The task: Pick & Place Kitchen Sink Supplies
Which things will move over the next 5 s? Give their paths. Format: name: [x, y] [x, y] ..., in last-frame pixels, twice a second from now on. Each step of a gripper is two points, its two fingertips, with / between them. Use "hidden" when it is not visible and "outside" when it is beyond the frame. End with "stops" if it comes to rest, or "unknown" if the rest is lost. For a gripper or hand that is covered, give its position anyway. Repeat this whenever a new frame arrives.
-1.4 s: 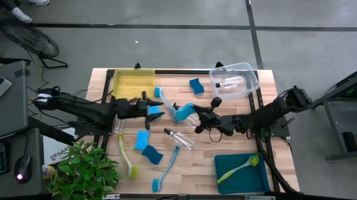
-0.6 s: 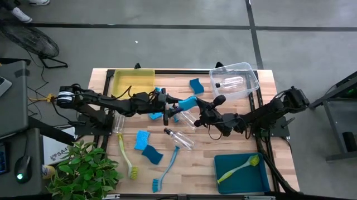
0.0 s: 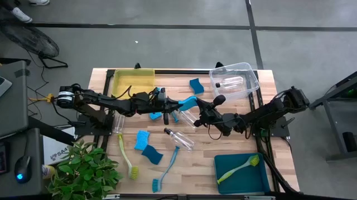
blue scrub sponge: [188, 103] [178, 94] [168, 85] [159, 78] [151, 77] [147, 77] [147, 79] [149, 80] [151, 82] stops
robot's left gripper: [183, 104]/[183, 104] [182, 100]/[182, 100] [169, 87]/[170, 87] [151, 81]/[152, 81] [147, 79]/[147, 79] [144, 81]/[144, 81] [147, 82]/[147, 82] [148, 83]/[149, 83] [147, 83]/[153, 84] [150, 82]/[155, 83] [149, 79]/[155, 80]
robot's right gripper: [196, 99]/[196, 99] [197, 102]/[203, 96] [207, 102]/[216, 96] stops

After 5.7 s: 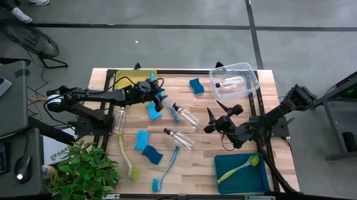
blue dish brush: [167, 103] [167, 103] [167, 103] [167, 103] [167, 103] [167, 103] [169, 102] [176, 100] [183, 98] [191, 99] [198, 100]
clear pump bottle: [187, 116] [187, 116] [187, 116] [187, 116] [187, 116] [187, 116] [191, 113] [203, 107] [210, 104] stops
robot's left gripper: [165, 91]/[168, 96] [168, 99]/[168, 105] [169, 102]/[169, 108] [172, 101]/[171, 107] [170, 103]/[169, 108] [170, 103]/[169, 109] [170, 103]/[170, 105] [175, 99]/[175, 101] [185, 93]/[185, 95] [196, 95]/[196, 97] [202, 100]/[202, 102]
robot's right gripper: [208, 108]/[216, 101] [207, 111]/[216, 104] [208, 113]/[216, 106] [207, 114]/[215, 107] [207, 115]/[214, 108] [205, 116]/[213, 109] [205, 116]/[213, 109] [205, 116]/[213, 109] [203, 121]/[209, 113] [206, 118]/[213, 110] [204, 117]/[212, 109]

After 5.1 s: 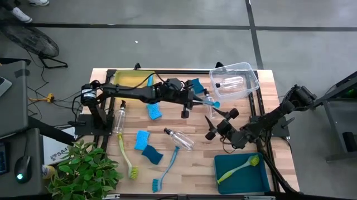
blue dish brush: [200, 101] [202, 105] [203, 109] [203, 110] [202, 112] [202, 113] [203, 112] [204, 112] [214, 112] [221, 121] [227, 132]
robot's left gripper: [203, 102]/[203, 103] [204, 106]/[204, 108] [203, 107]/[203, 108] [203, 107]/[203, 109] [203, 109]/[202, 111] [203, 111]/[202, 113] [202, 110]/[202, 113] [201, 107]/[200, 114] [189, 106]/[188, 112] [186, 112]/[185, 118] [185, 114]/[184, 120]
robot's right gripper: [205, 115]/[213, 108] [203, 113]/[211, 105] [207, 112]/[211, 108] [207, 112]/[208, 110] [203, 115]/[207, 111] [203, 115]/[205, 113] [203, 115]/[205, 113] [206, 113]/[207, 111] [216, 113]/[218, 111] [224, 121]/[226, 118] [232, 133]/[234, 130]

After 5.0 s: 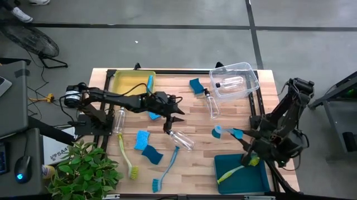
blue dish brush: [227, 132] [228, 137] [220, 153] [215, 156] [234, 161] [244, 169] [247, 172] [246, 173] [242, 173] stops
robot's left gripper: [185, 114]/[184, 120] [178, 113]/[178, 120] [178, 114]/[177, 121] [178, 115]/[177, 121] [178, 115]/[177, 121] [178, 115]/[177, 122] [177, 115]/[177, 122] stops
robot's right gripper: [232, 133]/[234, 130] [235, 134]/[237, 131] [223, 154]/[223, 151] [212, 147]/[211, 144] [224, 155]/[225, 153] [230, 159]/[230, 157] [232, 162]/[232, 160] [232, 165]/[232, 163] [231, 166]/[231, 163] [232, 169]/[232, 165] [225, 160]/[225, 155]

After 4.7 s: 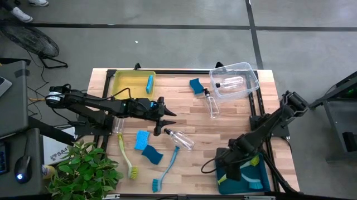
robot's left gripper: [176, 116]/[176, 122] [175, 117]/[174, 123] [177, 114]/[178, 120] [185, 115]/[185, 121] [185, 115]/[185, 121] [185, 115]/[185, 121] [184, 116]/[184, 122] stops
robot's right gripper: [231, 167]/[231, 163] [221, 152]/[222, 147] [218, 134]/[220, 129] [212, 123]/[218, 117] [210, 116]/[218, 110] [210, 114]/[220, 108] [209, 114]/[219, 109] [208, 115]/[220, 109] [204, 113]/[216, 109] stops

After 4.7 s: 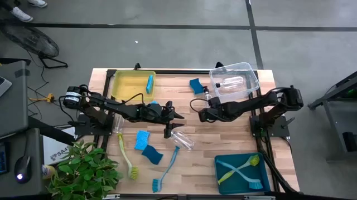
clear pump bottle: [210, 102] [210, 102] [209, 102] [207, 102] [203, 103] [201, 104] [203, 106] [202, 110] [200, 112] [198, 115] [191, 118]
robot's left gripper: [184, 119]/[184, 125] [184, 119]/[184, 125] [184, 119]/[184, 125] [184, 119]/[184, 125] [185, 119]/[185, 125] [186, 118]/[186, 124] [188, 114]/[188, 120] [189, 107]/[189, 114] [190, 109]/[190, 116] [191, 106]/[190, 121] [195, 111]/[190, 127]
robot's right gripper: [204, 111]/[215, 108] [204, 111]/[215, 108] [204, 112]/[215, 108] [203, 116]/[213, 111] [197, 118]/[207, 111] [199, 114]/[209, 107] [201, 115]/[212, 108] [200, 122]/[211, 113] [199, 122]/[210, 113] [197, 127]/[207, 117] [192, 129]/[201, 117]

